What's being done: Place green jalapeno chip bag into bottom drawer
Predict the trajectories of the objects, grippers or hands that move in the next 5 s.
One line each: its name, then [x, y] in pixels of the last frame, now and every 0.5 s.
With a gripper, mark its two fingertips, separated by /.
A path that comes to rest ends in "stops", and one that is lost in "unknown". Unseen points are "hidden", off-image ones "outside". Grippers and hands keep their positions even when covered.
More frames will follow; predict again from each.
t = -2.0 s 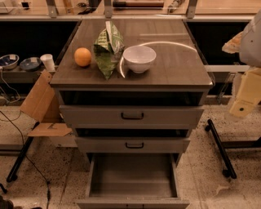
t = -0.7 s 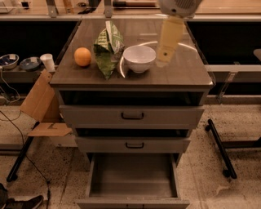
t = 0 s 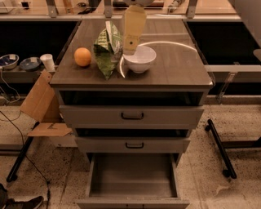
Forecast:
robot gripper: [128, 53]/[128, 42] [105, 65]/[107, 52] [94, 67]/[98, 54] [90, 68]/[95, 55] [93, 69]/[99, 56] [96, 68]/[105, 56] [96, 66]/[108, 54] [92, 64]/[106, 53] [94, 61]/[105, 53] [96, 59]/[104, 52] [100, 56]/[104, 53]

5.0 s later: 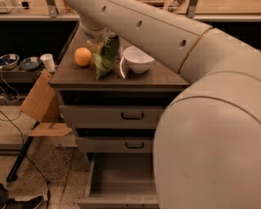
green jalapeno chip bag: [107, 52] [114, 52] [120, 59] [126, 69] [123, 94] [115, 126] [108, 158] [109, 161] [110, 163] [106, 171] [101, 177]
robot gripper: [100, 56]/[104, 53] [107, 56]/[111, 53] [113, 62]/[118, 59] [119, 72]/[124, 69] [116, 96]/[122, 93] [110, 127]/[115, 125] [104, 159]/[108, 158] [105, 161]/[109, 160] [106, 163]/[111, 162] [103, 170]/[107, 168] [98, 175]/[102, 173]

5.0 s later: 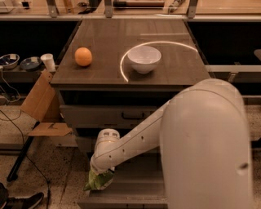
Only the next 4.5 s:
green jalapeno chip bag: [101, 177] [99, 182] [98, 186] [102, 182] [107, 177] [112, 175] [115, 176] [116, 178] [116, 181] [117, 182]
robot gripper: [98, 175]/[102, 173] [96, 180]/[100, 178] [95, 183]/[99, 182] [100, 179]/[104, 178] [104, 175]/[108, 173] [110, 173]/[113, 172] [112, 174]/[116, 172] [109, 175]/[119, 170] [106, 175]/[121, 169] [104, 176]/[123, 168]

